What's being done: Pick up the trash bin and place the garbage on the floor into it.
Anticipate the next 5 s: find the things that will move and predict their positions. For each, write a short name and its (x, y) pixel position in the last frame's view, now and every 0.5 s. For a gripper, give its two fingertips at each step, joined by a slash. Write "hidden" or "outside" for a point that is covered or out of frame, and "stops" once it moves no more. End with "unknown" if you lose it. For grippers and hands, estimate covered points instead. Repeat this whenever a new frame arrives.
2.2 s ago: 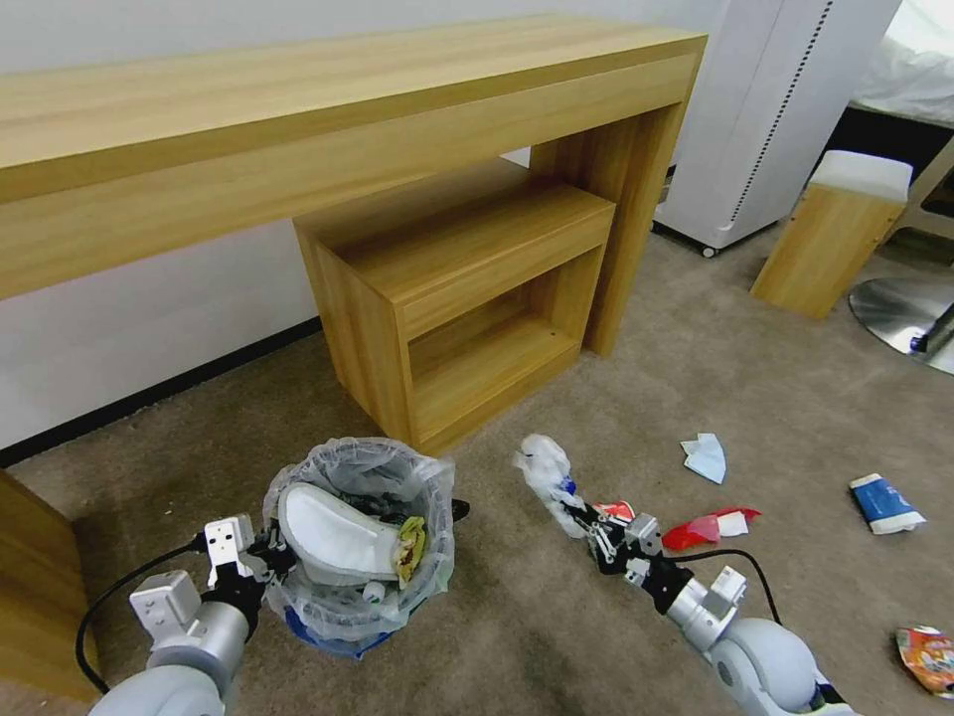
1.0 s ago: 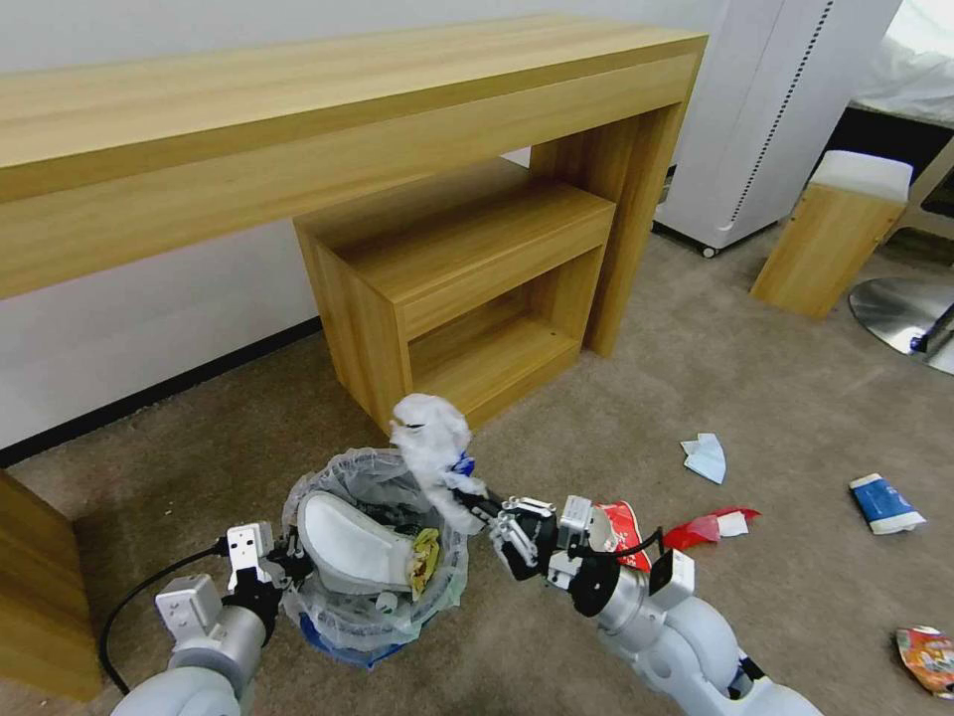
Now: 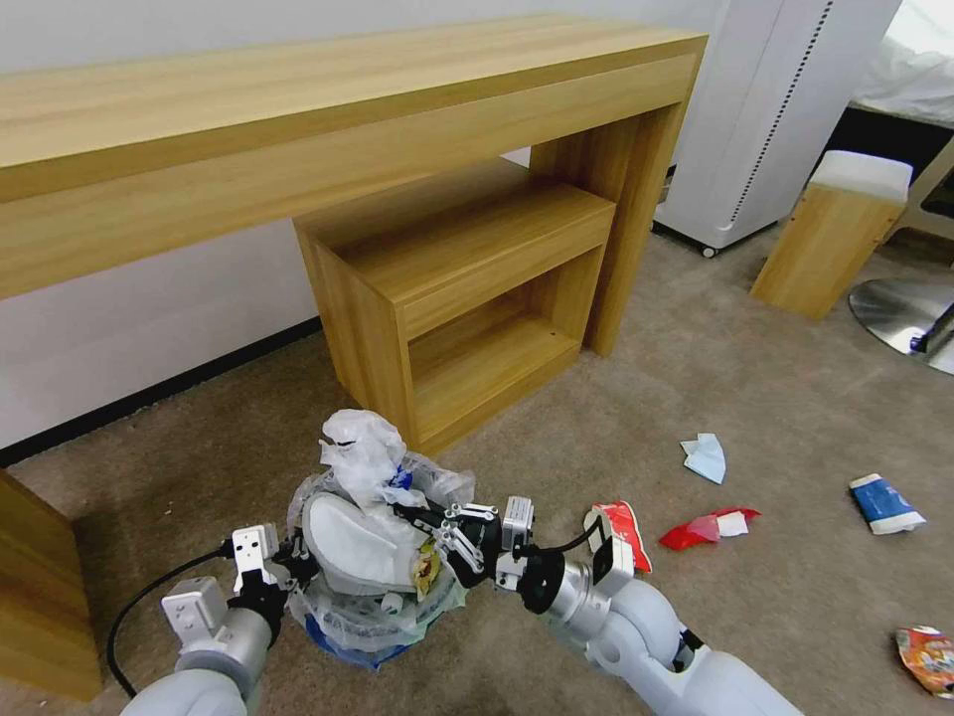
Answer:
blue trash bin with plastic liner: (382, 558) (384, 556) (385, 553) (384, 550) (383, 550) (380, 549) (378, 547) (376, 545) (374, 543) stops
crumpled white plastic bag: (370, 470) (352, 481) (357, 511) (379, 566) (377, 595) (379, 593) (376, 590) (375, 588) stops
robot's right gripper: (396, 501)/(395, 502) (385, 503)/(384, 504) (369, 509)/(362, 522) (395, 498)/(368, 545) (420, 483)/(384, 546) (496, 432)/(448, 466) (589, 425)/(533, 440) (648, 461)/(587, 470) (647, 501)/(589, 513) (636, 526)/(582, 543) (644, 535)/(593, 551)

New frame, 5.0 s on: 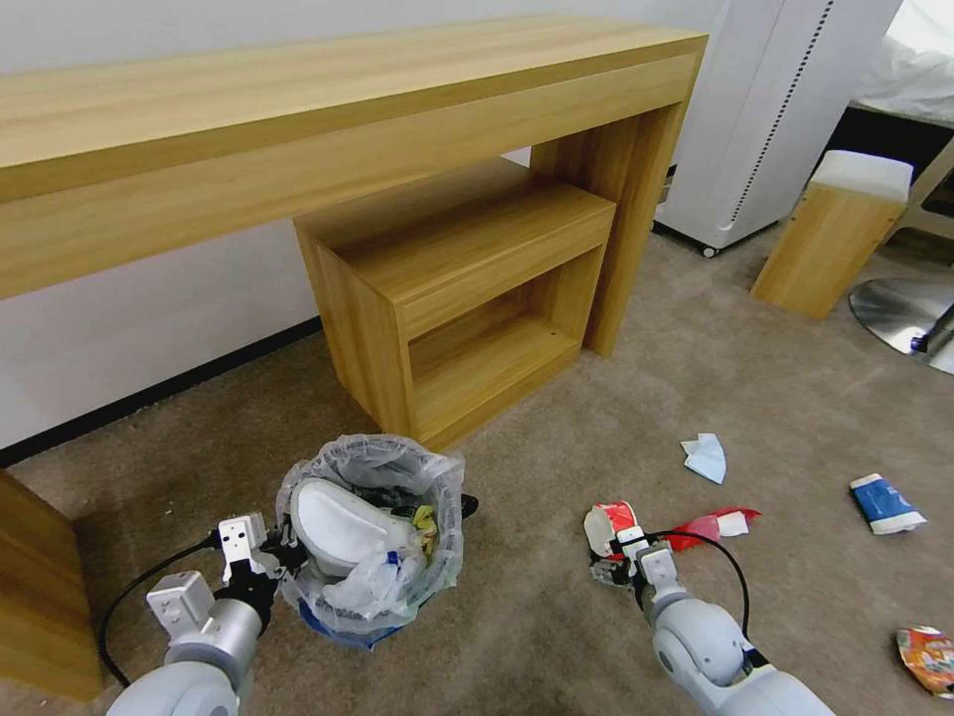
red and white paper bag: (619, 537) (619, 537) (619, 537) (619, 537) (619, 537) (619, 537) (619, 537) (617, 533) (615, 527) (610, 520) (605, 502)
robot's right gripper: (644, 535)/(593, 551) (655, 532)/(605, 547) (648, 532)/(598, 545) (647, 534)/(596, 546) (632, 537)/(582, 548) (632, 531)/(583, 540) (633, 530)/(584, 538) (629, 535)/(584, 543) (621, 533)/(601, 536) (615, 529)/(610, 530) (615, 525)/(612, 526)

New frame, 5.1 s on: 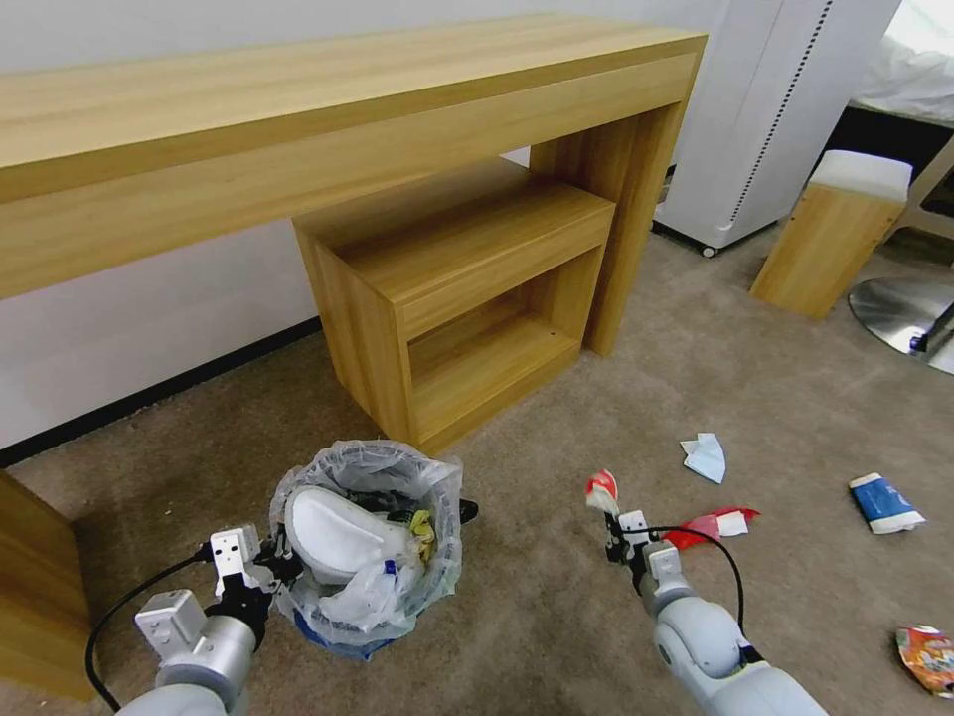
blue trash bin with plastic liner: (367, 549) (376, 547) (380, 552) (387, 561) (394, 571) (399, 571) (404, 568) stops
crumpled white plastic bag: (368, 594) (376, 594) (380, 598) (385, 608) (391, 619) (396, 617) (400, 613) stops
red and white paper bag: (604, 498) (563, 443) (526, 427) (482, 454) (438, 481) (409, 503) (390, 519) (394, 520) (399, 520) (407, 539) (421, 538)
robot's left gripper: (301, 514)/(301, 514) (309, 513)/(309, 513) (314, 515)/(314, 515) (326, 528)/(327, 528) (331, 531)/(331, 531) (333, 530)/(334, 530) (340, 527)/(340, 527) stops
robot's right gripper: (612, 517)/(609, 518) (565, 459)/(562, 460) (521, 444)/(518, 446) (477, 454)/(475, 458) (437, 500)/(436, 505) (400, 545)/(399, 550) (391, 536)/(389, 542) (390, 532)/(388, 537) (398, 530)/(387, 555) (409, 519)/(382, 584) (423, 493)/(388, 568)

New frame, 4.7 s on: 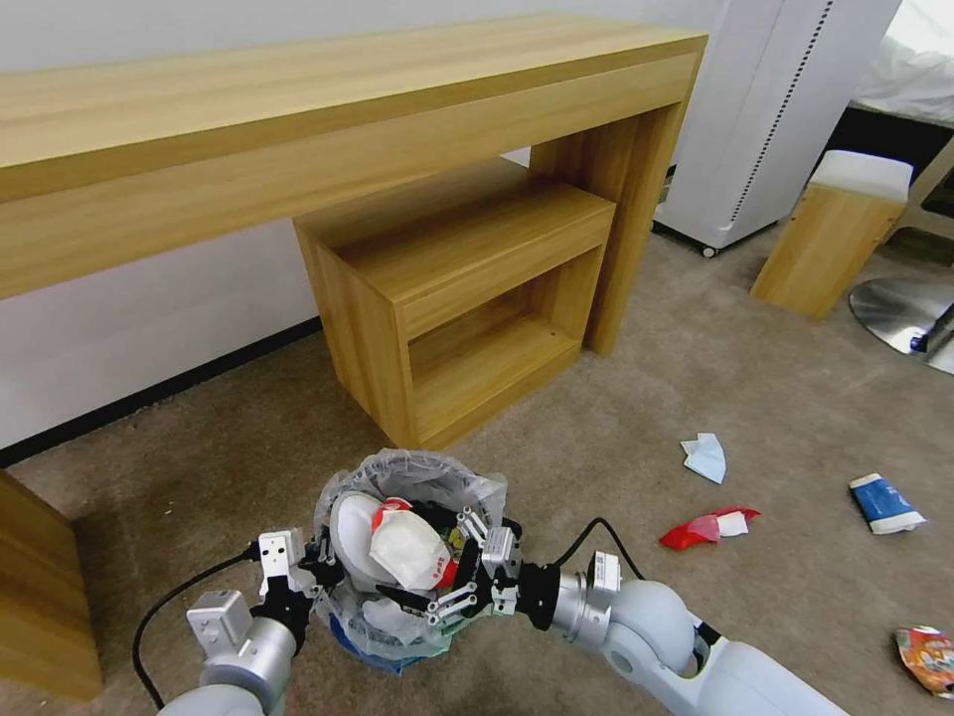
blue trash bin with plastic liner: (408, 561) (407, 564) (405, 566) (401, 558) (397, 548) (395, 544) (393, 545) (391, 547) (388, 546) (384, 542) (381, 539)
crumpled white plastic bag: (402, 609) (403, 612) (403, 612) (400, 604) (394, 595) (391, 591) (389, 592) (386, 593) (384, 592) (381, 589) (379, 585)
red and white paper bag: (411, 547) (421, 540) (422, 541) (418, 535) (413, 527) (410, 523) (408, 523) (406, 523) (404, 522) (402, 518) (399, 515)
robot's left gripper: (343, 519)/(343, 519) (343, 523)/(344, 523) (345, 525)/(345, 525) (337, 519)/(338, 519) (330, 509)/(331, 509) (330, 506)/(330, 506) (327, 505)/(327, 505) (324, 506)/(325, 506) (324, 506)/(324, 506) (319, 504)/(320, 504) (317, 501)/(317, 501)
robot's right gripper: (414, 513)/(382, 590) (429, 479)/(391, 551) (447, 443)/(403, 504) (518, 388)/(464, 420) (613, 378)/(553, 388) (709, 393)/(644, 393) (720, 412)/(655, 413) (719, 419)/(654, 421) (718, 423)/(653, 424) (708, 422)/(644, 424) (707, 420)/(643, 423)

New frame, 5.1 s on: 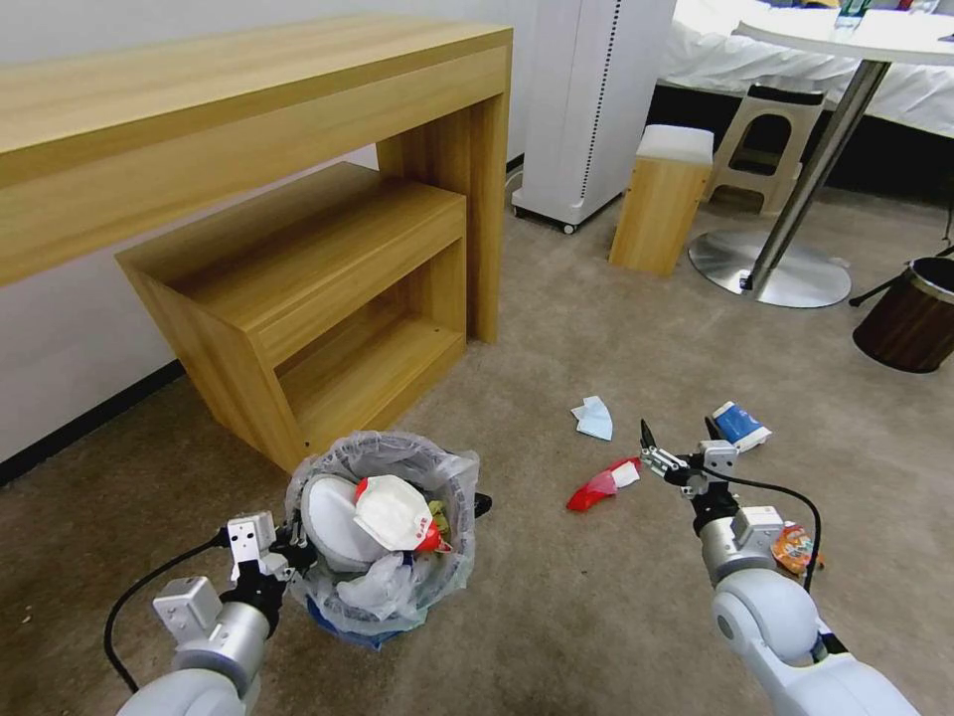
blue trash bin with plastic liner: (380, 539) (382, 541) (382, 541) (380, 540) (379, 539) (379, 539) (357, 532) (334, 531) (331, 535) (337, 546) (340, 547)
crumpled white plastic bag: (379, 585) (380, 588) (380, 588) (380, 585) (377, 583) (379, 585) (360, 575) (340, 571) (336, 573) (341, 580) (344, 583)
red and white paper bag: (398, 515) (398, 519) (398, 519) (396, 515) (395, 513) (396, 515) (377, 505) (355, 500) (350, 502) (356, 510) (359, 512)
robot's left gripper: (316, 502)/(317, 502) (316, 505)/(316, 505) (316, 505)/(316, 505) (315, 504)/(316, 504) (314, 503)/(315, 503) (313, 502)/(314, 502) (294, 497)/(294, 497) (263, 504)/(263, 504) (260, 505)/(261, 505) (266, 516)/(267, 516) (270, 516)/(270, 516)

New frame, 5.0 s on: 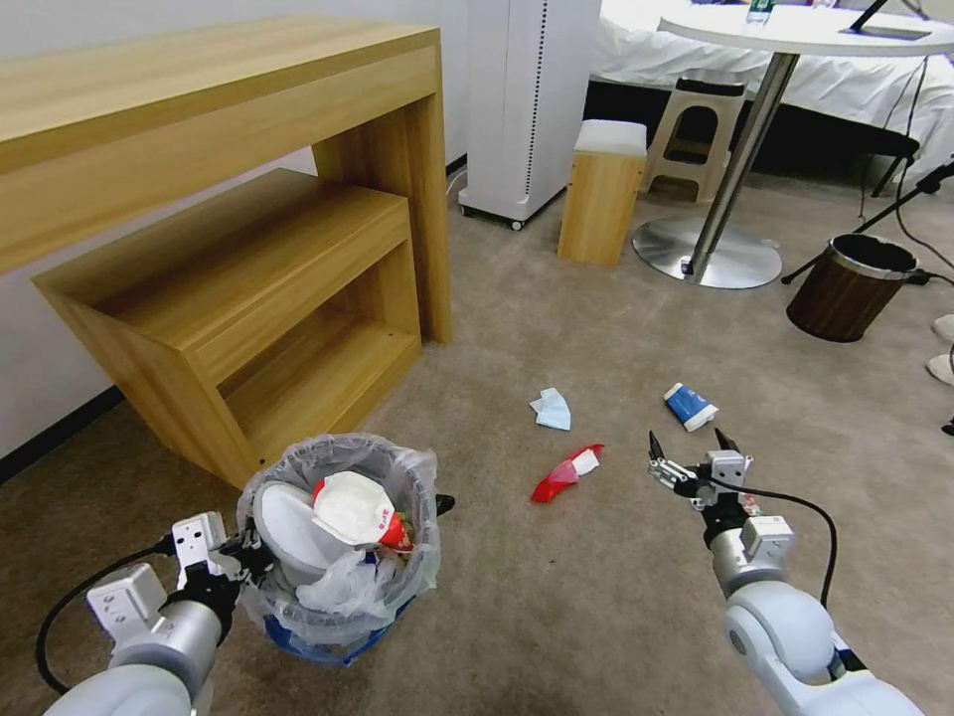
robot's right gripper: (717, 432)/(651, 435) (723, 432)/(656, 434) (723, 433)/(656, 435) (723, 432)/(656, 434) (723, 433)/(656, 435) (722, 433)/(655, 436) (725, 433)/(658, 436) (722, 444)/(656, 444) (697, 479)/(636, 477) (640, 526)/(582, 519) (617, 558)/(561, 541)

